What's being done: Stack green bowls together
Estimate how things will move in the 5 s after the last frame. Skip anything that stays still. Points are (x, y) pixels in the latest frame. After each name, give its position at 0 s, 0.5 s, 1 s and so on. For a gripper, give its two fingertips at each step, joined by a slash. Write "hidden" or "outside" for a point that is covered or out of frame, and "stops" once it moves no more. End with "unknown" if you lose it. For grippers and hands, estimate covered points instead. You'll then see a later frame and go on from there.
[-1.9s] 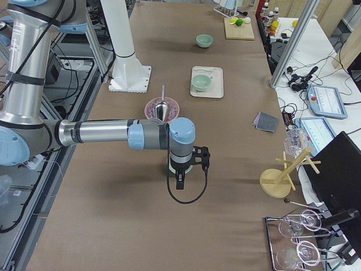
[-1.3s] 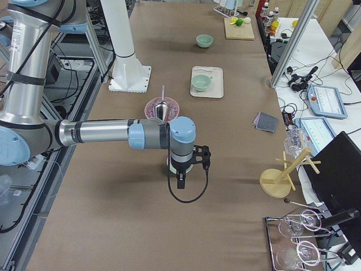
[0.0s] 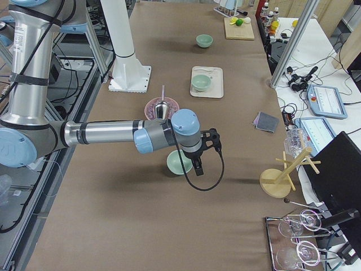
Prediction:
robot's left gripper: outside outside (207, 9)/(205, 12) (207, 25)/(205, 30) (208, 31)/(207, 36) (207, 35)/(206, 38) (206, 37)/(205, 39) stops
robot's right gripper: (194, 152)/(200, 171) (198, 149)/(202, 167) (204, 139)/(205, 155) (206, 138)/(206, 153) stops

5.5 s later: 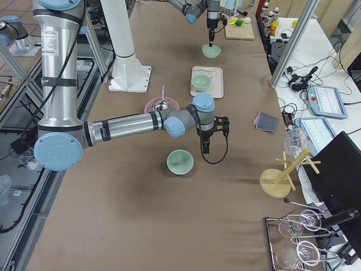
green bowl: (211, 51) (208, 62) (205, 72) (204, 77) (203, 78) (203, 79) stops
robot's left gripper: (209, 46)/(209, 46) (205, 59)/(205, 60) (200, 69)/(201, 69) (199, 72)/(200, 72) (199, 72)/(199, 73) (199, 73)/(199, 73) (199, 74)/(199, 74) stops

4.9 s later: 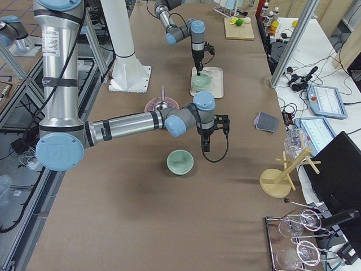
robot's left gripper: (197, 75)/(197, 75) (197, 75)/(197, 75) (198, 75)/(198, 75) (198, 75)/(198, 75) (198, 75)/(198, 75) (197, 72)/(199, 76) (197, 64)/(201, 70) (202, 38)/(203, 42) (205, 12)/(204, 16) (204, 6)/(202, 11) (204, 6)/(201, 11)
robot's right gripper: (206, 135)/(207, 150) (206, 135)/(207, 150) (206, 135)/(207, 150) (206, 135)/(207, 150) (206, 135)/(207, 150) (206, 135)/(207, 150) (206, 136)/(206, 152) (198, 144)/(198, 159) (184, 155)/(184, 171) (180, 165)/(179, 181) (180, 169)/(180, 179)

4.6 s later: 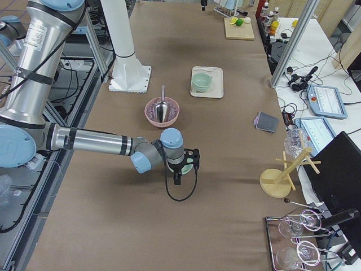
green bowl: (180, 162) (180, 162) (180, 161) (186, 154) (207, 131) (228, 108) (224, 93) (217, 79) (209, 77) (201, 78) (201, 78)
robot's left gripper: (204, 6)/(202, 11) (204, 6)/(201, 11) (204, 6)/(201, 11) (204, 7)/(201, 11) (204, 6)/(202, 10) outside/(203, 3) outside stops
robot's right gripper: (180, 166)/(179, 182) (180, 169)/(180, 178) (180, 170)/(180, 175) (182, 169)/(182, 170) (209, 148)/(209, 149) (228, 120)/(228, 120) (225, 95)/(225, 95) (215, 84)/(215, 84) (203, 82)/(203, 82) (195, 83)/(195, 83) (195, 82)/(195, 82)

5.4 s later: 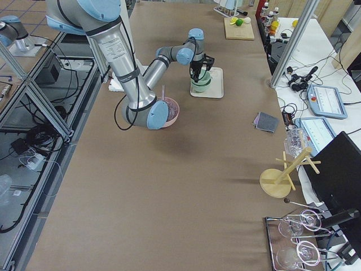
robot's right gripper: (196, 82)/(196, 82) (199, 84)/(199, 85) (199, 85)/(199, 85) (199, 85)/(199, 85) (199, 84)/(199, 85) (199, 85)/(199, 85) (199, 85)/(199, 85) (199, 85)/(199, 85) (202, 80)/(198, 87) (208, 83)/(205, 93) (217, 101)/(217, 112)

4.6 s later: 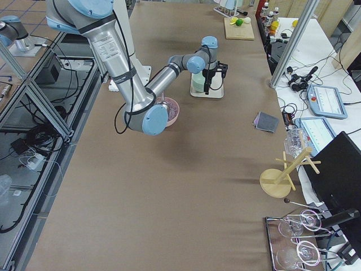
robot's right gripper: (210, 85)/(207, 95) (218, 105)/(218, 117) (212, 140)/(215, 155) (197, 167)/(198, 185) (194, 165)/(194, 184) (193, 167)/(192, 185) stops

